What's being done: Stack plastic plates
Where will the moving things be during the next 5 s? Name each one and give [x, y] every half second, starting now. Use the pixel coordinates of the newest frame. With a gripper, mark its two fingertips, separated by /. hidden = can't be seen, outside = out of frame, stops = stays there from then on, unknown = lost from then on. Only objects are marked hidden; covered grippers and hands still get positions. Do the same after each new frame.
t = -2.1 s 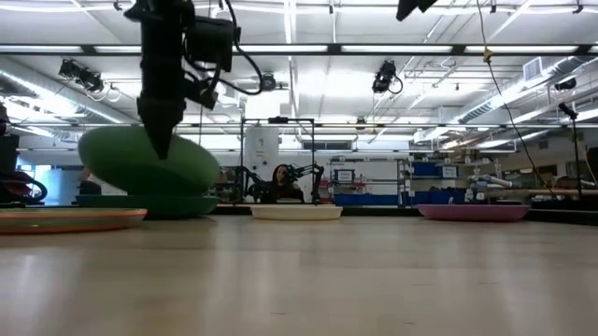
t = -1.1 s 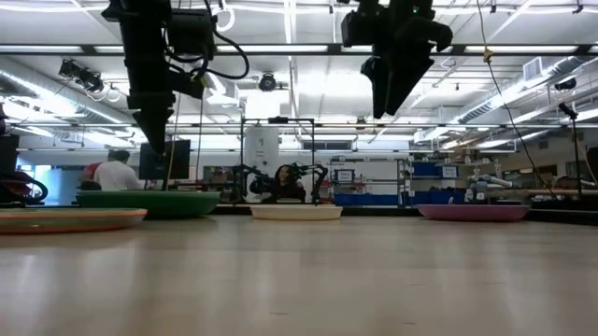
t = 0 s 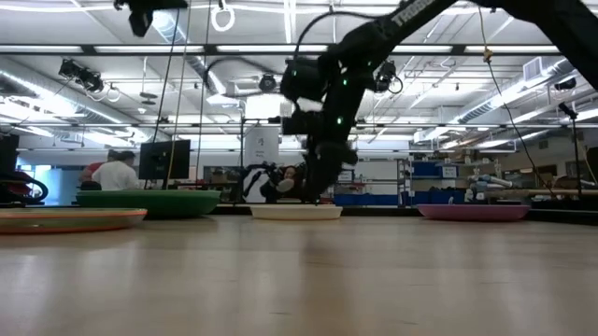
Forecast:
purple plate: [474, 212] [474, 212] [474, 212] [474, 212] [474, 212] [459, 122] [448, 50] hidden hidden hidden hidden
robot's left gripper: [186, 2]/[186, 1] outside outside outside outside outside outside outside outside outside outside
robot's right gripper: [309, 198]/[305, 193] [306, 194]/[307, 190] [396, 189]/[404, 185] [430, 211]/[439, 206] [433, 211]/[436, 210] [437, 152]/[437, 152] outside outside outside outside outside

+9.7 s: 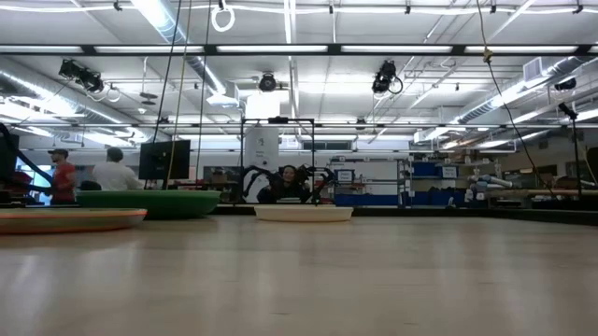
cream plate: [304, 213] [304, 213] [304, 213] [304, 213] [303, 212] [299, 200] [283, 142] [273, 54] [274, 3] [287, 6] [283, 5]
robot's right gripper: outside outside [327, 79]/[330, 80] [308, 200]/[309, 194] [297, 212]/[299, 209] [299, 220]/[299, 220] [280, 120]/[280, 120] outside outside outside outside

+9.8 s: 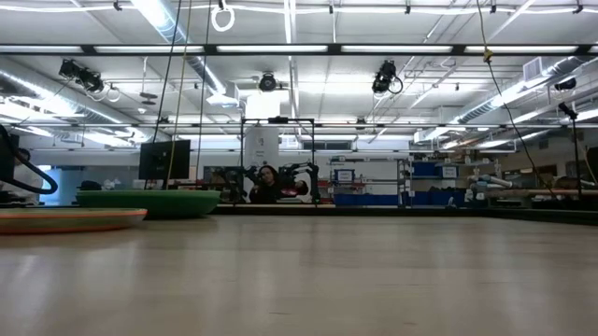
black plate: hidden hidden hidden hidden [173, 43] [159, 155] [145, 180] hidden hidden hidden hidden
robot's left gripper: outside outside outside outside [147, 19]/[144, 17] [154, 146]/[153, 147] [146, 179]/[146, 181] [159, 190]/[160, 192] [161, 165]/[166, 168] [131, 123]/[137, 117] [50, 108]/[43, 89]
robot's right gripper: outside outside outside outside outside outside outside/[436, 4] outside/[416, 20] [424, 16]/[413, 33] [362, 29]/[363, 42] [338, 6]/[342, 24]

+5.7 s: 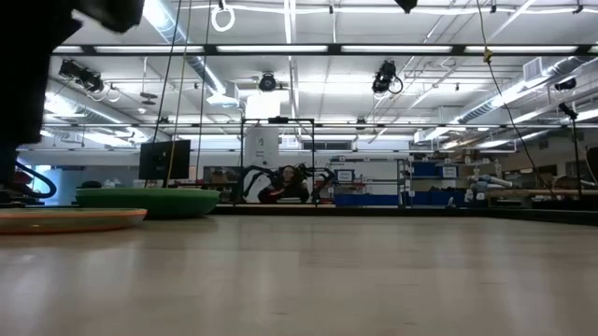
orange-rimmed plate: [64, 220] [64, 220] [64, 220] [58, 219] [45, 211] [124, 96] [157, 131] [147, 174] [137, 188] hidden hidden
robot's left gripper: [27, 148]/[38, 147] [73, 177]/[88, 186] [78, 225]/[103, 242] [96, 226]/[119, 232] [93, 217]/[94, 218] [163, 93]/[165, 93] [211, 121]/[212, 122] [191, 178]/[192, 179] [178, 188]/[185, 191] [187, 183]/[199, 187] [223, 139]/[234, 140]
robot's right gripper: outside outside outside outside/[350, 0] outside outside outside outside outside outside outside

